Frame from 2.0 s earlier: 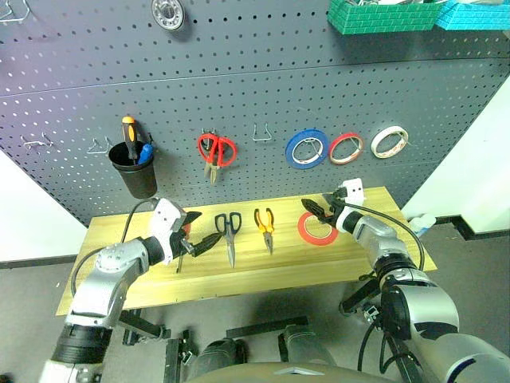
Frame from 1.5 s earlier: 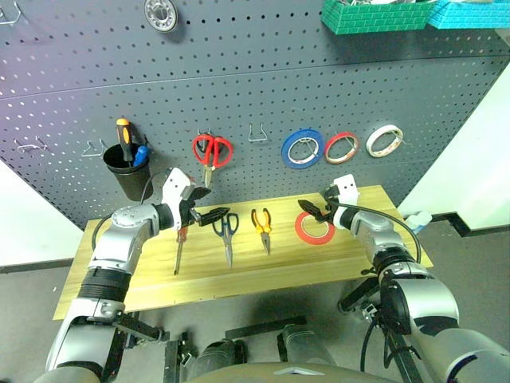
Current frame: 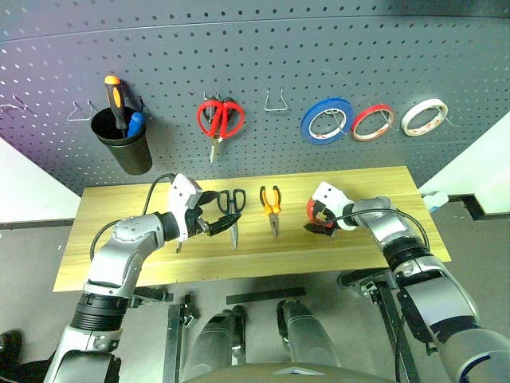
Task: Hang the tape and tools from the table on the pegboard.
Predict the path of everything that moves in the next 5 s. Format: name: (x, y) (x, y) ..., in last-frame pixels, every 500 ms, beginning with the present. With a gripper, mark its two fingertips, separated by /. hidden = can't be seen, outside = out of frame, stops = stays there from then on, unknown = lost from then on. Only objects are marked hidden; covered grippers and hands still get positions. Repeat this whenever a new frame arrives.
wide red tape roll: (326, 208) (325, 207) (324, 206) (337, 197) (359, 182) (381, 164) (376, 145) (370, 127) (358, 122) (352, 123) (351, 123)
orange-handled pliers: (272, 208) (271, 208) (271, 207) (271, 207) (270, 208) (269, 208) (264, 209) (258, 209) stops
left gripper: (220, 193)/(241, 215) (220, 191)/(240, 215) (219, 188)/(239, 216) (216, 184)/(236, 212) (213, 179)/(231, 207) (211, 174)/(230, 202) (212, 173)/(231, 201) (214, 171)/(233, 199) (213, 173)/(233, 201) (213, 176)/(232, 204) (204, 180)/(224, 207)
right gripper: (304, 226)/(315, 207) (310, 224)/(318, 211) (317, 223)/(321, 215) (327, 213)/(332, 207) (344, 199)/(352, 193) (361, 178)/(371, 173) (355, 161)/(365, 155) (349, 144)/(359, 137) (337, 140)/(349, 133) (323, 150)/(346, 134) (308, 167)/(333, 151)

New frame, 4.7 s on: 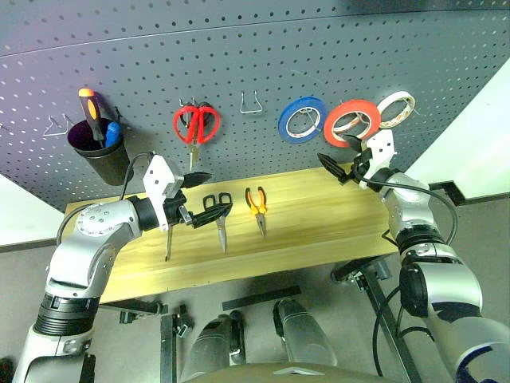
wide red tape roll: (352, 124) (350, 123) (360, 126) (377, 131) (379, 131) (379, 131) (380, 130) (381, 130) (382, 130) stops
orange-handled pliers: (257, 209) (257, 209) (264, 209) (273, 210) (274, 210) (274, 210) (273, 210) (273, 210) (275, 211) (277, 209) (280, 207)
left gripper: (213, 176)/(233, 204) (197, 183)/(219, 209) (173, 188)/(198, 214) (152, 188)/(179, 213) (153, 183)/(182, 207) (151, 182)/(181, 207) (148, 183)/(178, 209) stops
right gripper: (318, 154)/(343, 135) (302, 176)/(326, 162) (281, 197)/(303, 187) (264, 208)/(285, 200) (264, 207)/(286, 201) (264, 209)/(285, 205) (264, 210)/(283, 207) (263, 210)/(282, 208) (269, 210)/(280, 208) (271, 209)/(281, 207) (274, 207)/(284, 205)

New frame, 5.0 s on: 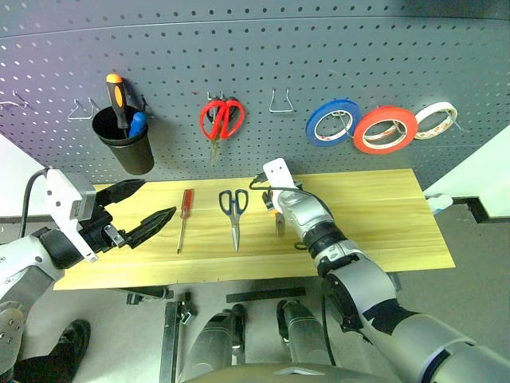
orange-handled pliers: (280, 207) (275, 210) (270, 214) (269, 214) (269, 214) (268, 214) (267, 214) (266, 214) (266, 215) (266, 213) (268, 211)
right gripper: (274, 207)/(284, 205) (273, 208)/(287, 207) (271, 210)/(290, 208) (266, 213)/(287, 212) (263, 217)/(284, 217) (258, 220)/(280, 220) (258, 221)/(278, 221) (259, 220)/(277, 219) (260, 219)/(275, 217) (262, 217)/(274, 214) (264, 215)/(275, 212)

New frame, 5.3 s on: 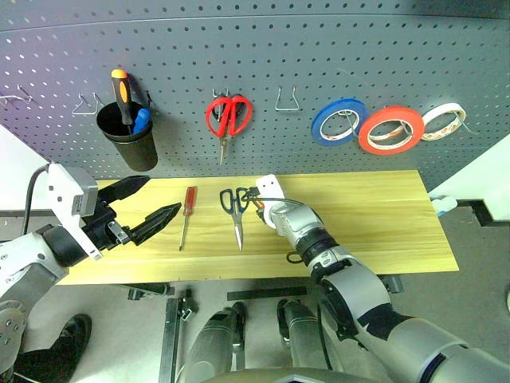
orange-handled pliers: (269, 210) (294, 209) (310, 211) (311, 215) (309, 215) (308, 214) (305, 214) (302, 212) stops
right gripper: (265, 214)/(276, 211) (290, 213)/(301, 209) (306, 216)/(317, 211) (303, 221)/(318, 214) (301, 219)/(316, 212) (299, 216)/(315, 210) (295, 215)/(314, 208) (297, 215)/(312, 209) (296, 216)/(311, 210) (297, 218)/(310, 212) (298, 220)/(310, 213)

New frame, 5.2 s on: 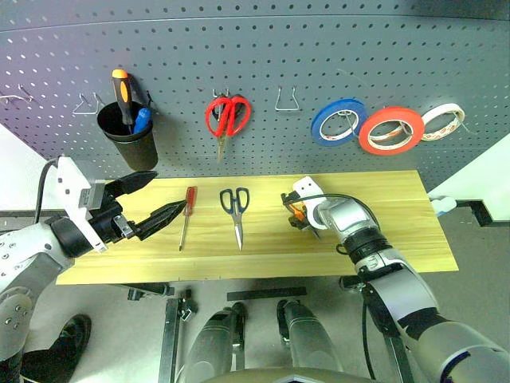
wide red tape roll: (391, 130) (391, 130) (391, 130) (391, 130) (389, 130) (385, 131) (373, 135) (363, 133) stops
orange-handled pliers: (301, 211) (299, 210) (297, 208) (292, 203) (290, 188) (288, 170) (288, 136) (294, 78) (288, 63) (283, 62) (283, 61)
left gripper: (158, 173)/(187, 201) (158, 175)/(186, 204) (158, 178)/(186, 207) (159, 180)/(186, 209) (162, 168)/(189, 198) (163, 158)/(190, 187) (163, 153)/(189, 182) (166, 153)/(191, 182) (165, 157)/(191, 187) (164, 161)/(189, 190) (161, 166)/(188, 195)
right gripper: (298, 221)/(309, 214) (297, 219)/(307, 212) (296, 216)/(305, 211) (291, 211)/(300, 207) (285, 195)/(296, 190) (279, 179)/(293, 172) (278, 149)/(294, 141) (278, 88)/(298, 88) (271, 71)/(294, 73) (266, 70)/(287, 73) (266, 69)/(288, 71)

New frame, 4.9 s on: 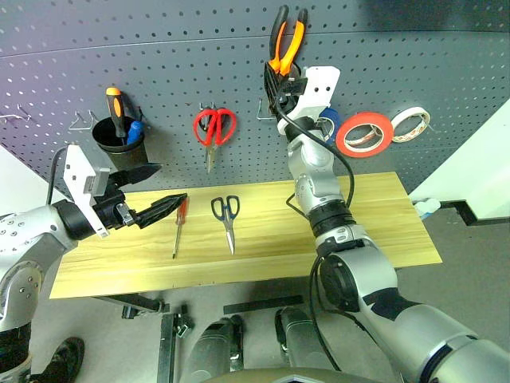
wide red tape roll: (365, 135) (366, 135) (371, 138) (370, 138) (370, 138) (373, 138) (373, 137) (375, 136) (380, 136) (384, 136) (388, 134)
orange-handled pliers: (284, 57) (279, 81) (272, 97) (279, 108) (280, 108) (281, 108) (280, 107) (283, 106) (286, 105) (290, 104) (294, 99)
left gripper: (162, 165)/(188, 194) (158, 168)/(186, 197) (158, 169)/(184, 198) (158, 169)/(184, 198) (159, 168)/(186, 196) (163, 167)/(190, 195) (151, 180)/(178, 206) (135, 195)/(162, 219) (144, 198)/(172, 218) (153, 200)/(182, 216) (201, 207)/(229, 213)
right gripper: (266, 64)/(289, 66) (265, 88)/(285, 89) (261, 106)/(280, 106) (254, 105)/(297, 100) (265, 69)/(308, 61) (304, 12)/(347, 14) (279, 96)/(307, 93) (229, 196)/(249, 184) (250, 200)/(265, 182) (271, 203)/(281, 180) (287, 219)/(294, 188)

